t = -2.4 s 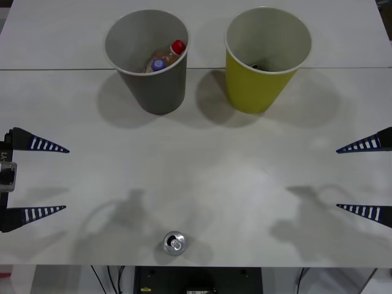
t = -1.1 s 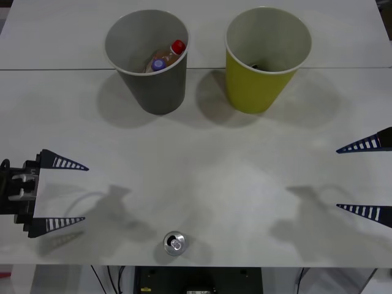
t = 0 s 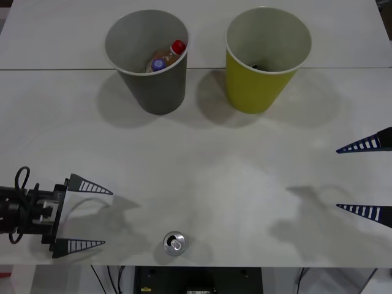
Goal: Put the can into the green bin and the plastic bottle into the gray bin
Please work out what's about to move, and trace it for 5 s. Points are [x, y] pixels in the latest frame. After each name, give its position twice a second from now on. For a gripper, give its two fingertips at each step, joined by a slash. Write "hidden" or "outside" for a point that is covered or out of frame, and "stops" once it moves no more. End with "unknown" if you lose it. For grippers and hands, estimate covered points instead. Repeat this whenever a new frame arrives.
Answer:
black drink can with silver top: [175, 243] [175, 243] [175, 243] [175, 243] [176, 242] [176, 241] [177, 236] [177, 223] [181, 188] [184, 154] [212, 110]
robot's left gripper: [104, 241]/[111, 197] [128, 251]/[135, 207] [149, 259]/[157, 214] [169, 263]/[176, 217] [183, 265]/[190, 219] [187, 257]/[191, 228] [190, 244]/[191, 241] [187, 227]/[187, 223] [178, 191]/[178, 188] [189, 157]/[189, 154] [229, 108]/[229, 105]

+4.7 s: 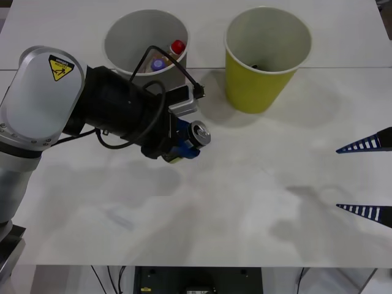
black drink can with silver top: [186, 142] [226, 92] [267, 39] [283, 16] [283, 14] [278, 31] [268, 70] stops
robot's left gripper: [199, 144]/[198, 141] [248, 85]/[246, 82] [283, 30]/[280, 28] [299, 6]/[297, 4] [293, 4]/[290, 2] [298, 20]/outside [263, 24]/outside [208, 68]/[187, 29] [157, 128]/[147, 79] [128, 168]/[126, 118] [112, 194]/[116, 145]

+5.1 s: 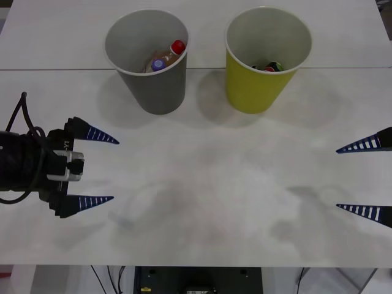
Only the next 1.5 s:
robot's left gripper: [110, 197]/[115, 147] [93, 210]/[101, 161] [78, 213]/[89, 164] [92, 219]/[97, 165]

